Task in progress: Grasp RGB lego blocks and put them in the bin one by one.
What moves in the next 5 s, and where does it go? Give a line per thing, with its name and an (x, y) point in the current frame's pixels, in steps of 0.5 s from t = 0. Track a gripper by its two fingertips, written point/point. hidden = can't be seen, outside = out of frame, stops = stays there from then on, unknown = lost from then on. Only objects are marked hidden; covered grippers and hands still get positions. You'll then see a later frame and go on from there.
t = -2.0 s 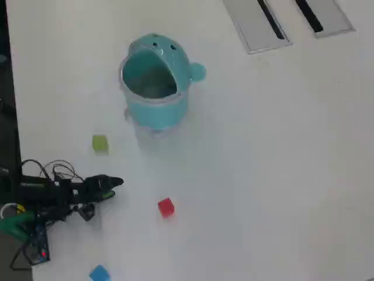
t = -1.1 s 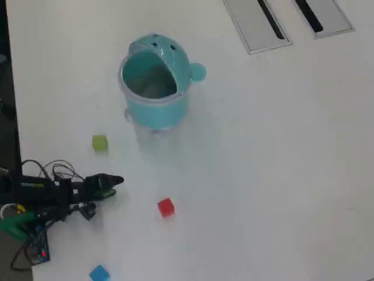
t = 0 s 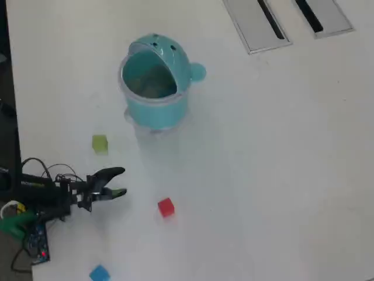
red block: (166, 207) (166, 207) (166, 207) (166, 207) (166, 207) (166, 207) (165, 207) (165, 207) (160, 186) (150, 157) (140, 145)
gripper: (126, 172)/(125, 185) (127, 179)/(127, 195) (130, 176)/(130, 191) (146, 180)/(146, 193) (166, 195)/(167, 206) (180, 206)/(180, 218) (164, 200)/(166, 211) (171, 204)/(173, 214) (167, 183)/(169, 191) (156, 151)/(159, 159) (145, 135)/(149, 144)

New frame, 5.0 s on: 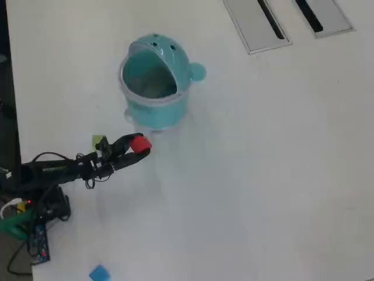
red block: (140, 145) (130, 117) (127, 93) (132, 77) (142, 83) (148, 93) stops
gripper: (145, 135)/(149, 144) (134, 121)/(139, 129) (130, 84)/(137, 90) (131, 67)/(139, 71) (138, 68)/(146, 72) (125, 63)/(137, 69) (108, 84)/(120, 89) (98, 101)/(110, 106) (90, 122)/(102, 126) (90, 131)/(102, 132) (91, 138)/(103, 140)

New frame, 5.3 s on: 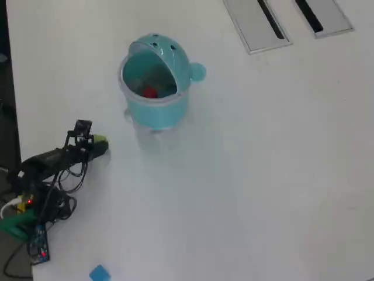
green block: (100, 143) (99, 142) hidden hidden (99, 142) (99, 139) (100, 129) (105, 115) (113, 100) hidden hidden
gripper: (92, 141)/(104, 142) (94, 138)/(105, 138) (94, 134)/(102, 135) (92, 133)/(100, 134) (91, 138)/(102, 139) (95, 135)/(103, 136) (95, 127)/(103, 128) (101, 108)/(109, 112) (110, 84)/(118, 90) (128, 67)/(136, 72) (141, 66)/(148, 72)

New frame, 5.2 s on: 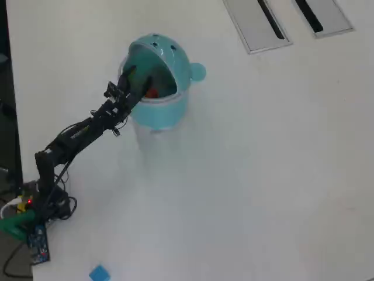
gripper: (138, 65)/(148, 72) (134, 68)/(145, 76) (123, 82)/(134, 90) (119, 91)/(129, 101) (127, 101)/(136, 113) (139, 122)/(145, 137) (147, 140)/(151, 156) (142, 144)/(145, 158) (143, 172)/(142, 187) (139, 192)/(134, 208) (132, 217)/(123, 232)

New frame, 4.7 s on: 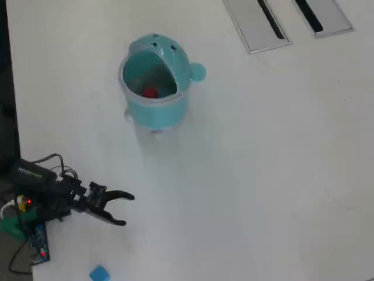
blue block: (99, 274) (99, 274) (99, 274) (99, 274) (100, 275) (100, 276) hidden hidden (122, 245) (131, 212) (134, 184)
gripper: (137, 201)/(130, 217) (131, 231)/(120, 245) (122, 255)/(109, 267) (112, 267)/(98, 277) (112, 275)/outside (108, 278)/outside (107, 279)/outside (117, 272)/(108, 280) (133, 243)/(125, 252) (140, 212)/(134, 223) (141, 181)/(139, 192)

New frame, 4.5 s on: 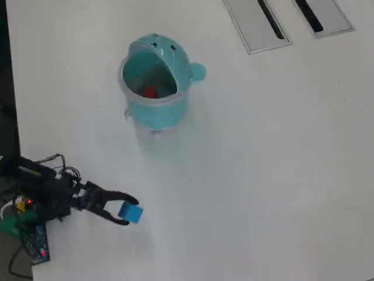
blue block: (131, 212) (134, 184) (126, 137) (128, 110) (134, 89) (139, 73) hidden hidden hidden hidden hidden
gripper: (140, 212)/(134, 223) (141, 181)/(139, 192) (129, 125)/(133, 135) (131, 106)/(137, 114) (132, 85)/(139, 91) (136, 62)/(144, 66) (130, 49)/(140, 56) (132, 54)/(142, 61) (140, 74)/(149, 85) (133, 89)/(142, 101) (125, 101)/(133, 114)

